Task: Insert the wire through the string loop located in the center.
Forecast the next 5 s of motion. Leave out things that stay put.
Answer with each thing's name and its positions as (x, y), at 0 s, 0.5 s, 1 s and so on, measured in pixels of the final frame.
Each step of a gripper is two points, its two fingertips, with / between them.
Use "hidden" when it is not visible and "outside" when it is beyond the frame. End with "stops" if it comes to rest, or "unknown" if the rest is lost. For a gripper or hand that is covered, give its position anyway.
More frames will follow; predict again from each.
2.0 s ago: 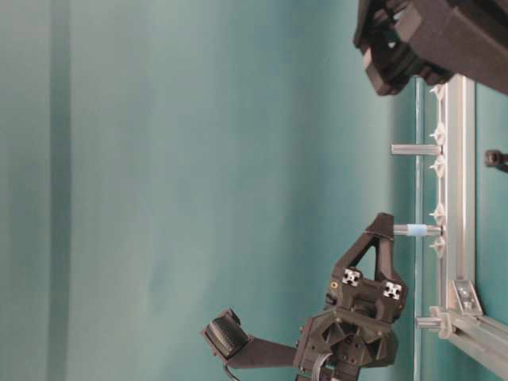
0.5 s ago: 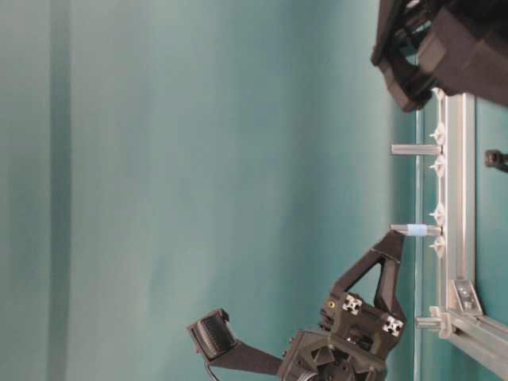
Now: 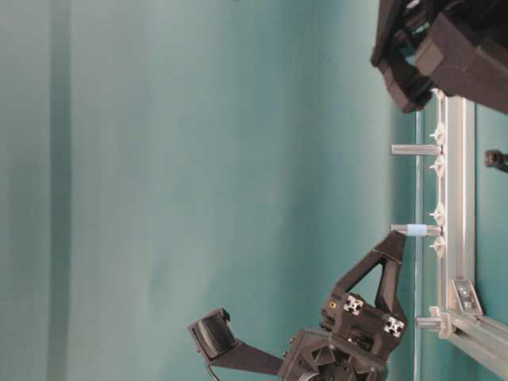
left gripper: (400, 233)/(398, 232) (402, 235)/(400, 233) (410, 238)/(408, 236) (418, 238)/(415, 237) (420, 238)/(417, 237) (420, 238)/(417, 237) (414, 246)/(410, 244) (411, 250)/(407, 248) stops

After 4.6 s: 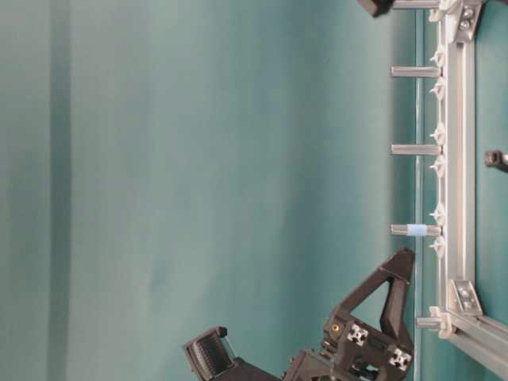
left gripper: (410, 250)/(406, 248) (410, 250)/(406, 248) (410, 250)/(406, 248) (410, 250)/(406, 248) (410, 250)/(406, 248) (410, 250)/(406, 248) (410, 250)/(406, 248) (413, 250)/(409, 249) (434, 252)/(425, 250) (488, 256)/(461, 251) (505, 260)/(482, 247)

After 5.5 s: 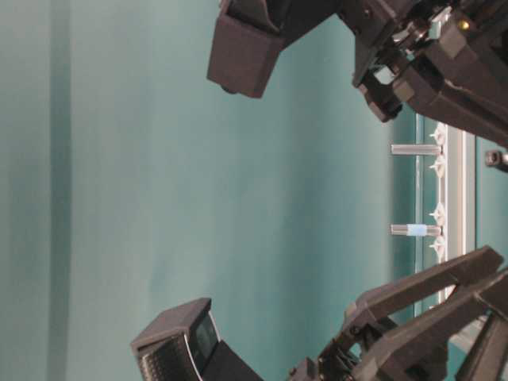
black zip-tie loop holder: (497, 160) (497, 160) (497, 160) (497, 160) (497, 160) (497, 160) (497, 160) (497, 160) (497, 161) (499, 166) (502, 173)

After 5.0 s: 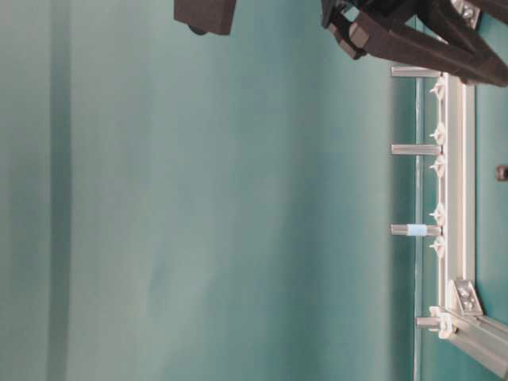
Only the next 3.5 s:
right gripper: (506, 80)/(506, 41) (506, 80)/(506, 41) (506, 80)/(506, 41) (480, 77)/(495, 39) (453, 73)/(481, 37) (424, 67)/(463, 32) (403, 54)/(439, 19) (394, 53)/(427, 20)

